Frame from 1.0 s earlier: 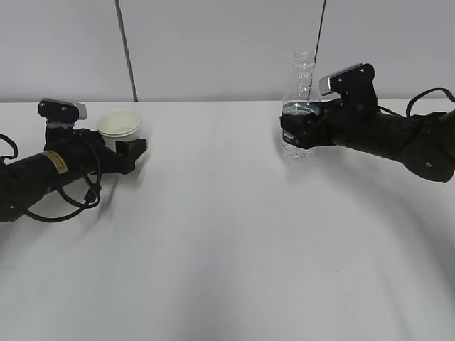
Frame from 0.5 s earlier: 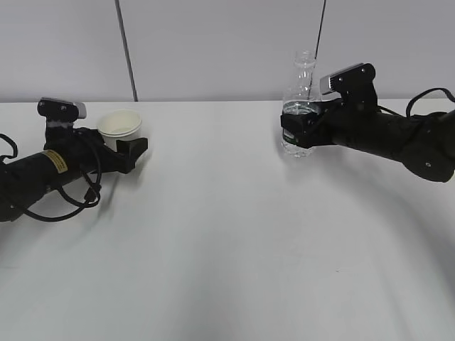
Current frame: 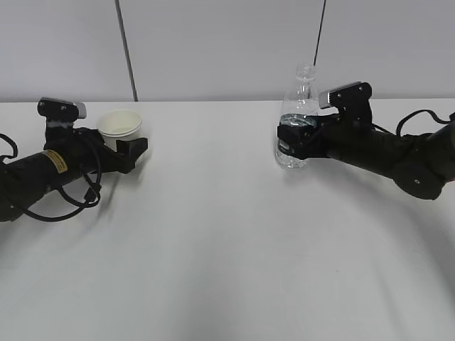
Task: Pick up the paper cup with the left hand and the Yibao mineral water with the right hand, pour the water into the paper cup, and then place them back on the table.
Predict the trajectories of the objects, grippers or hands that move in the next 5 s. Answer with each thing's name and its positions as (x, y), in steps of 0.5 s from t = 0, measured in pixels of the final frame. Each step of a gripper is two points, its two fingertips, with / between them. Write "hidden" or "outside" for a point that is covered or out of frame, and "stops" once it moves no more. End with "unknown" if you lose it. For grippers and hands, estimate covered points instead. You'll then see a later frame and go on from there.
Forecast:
robot's left gripper: (116, 136)/(142, 143) (116, 136)/(142, 143) (116, 137)/(142, 143) (116, 137)/(142, 143) (116, 135)/(142, 141) (113, 122)/(139, 128) (112, 111)/(139, 118) (109, 95)/(136, 103) (92, 72)/(122, 80) (67, 67)/(100, 72) (38, 59)/(75, 60)
robot's right gripper: (283, 131)/(303, 123) (283, 134)/(303, 127) (282, 133)/(302, 127) (279, 133)/(305, 124) (279, 123)/(306, 113) (280, 110)/(307, 100) (284, 90)/(313, 80) (289, 63)/(319, 54) (305, 33)/(338, 24) (326, 17)/(360, 10) (367, 11)/(406, 4)

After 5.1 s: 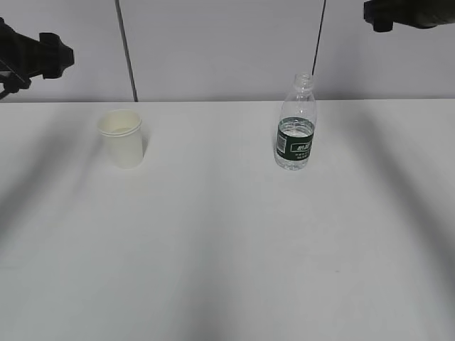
robot's left gripper: (28, 55)/(66, 55) outside/(28, 68) outside/(0, 141) outside outside outside outside stops
robot's right gripper: (374, 16)/(413, 9) (409, 37)/(453, 33) (416, 67)/outside (430, 91)/outside (454, 95)/outside outside outside stops

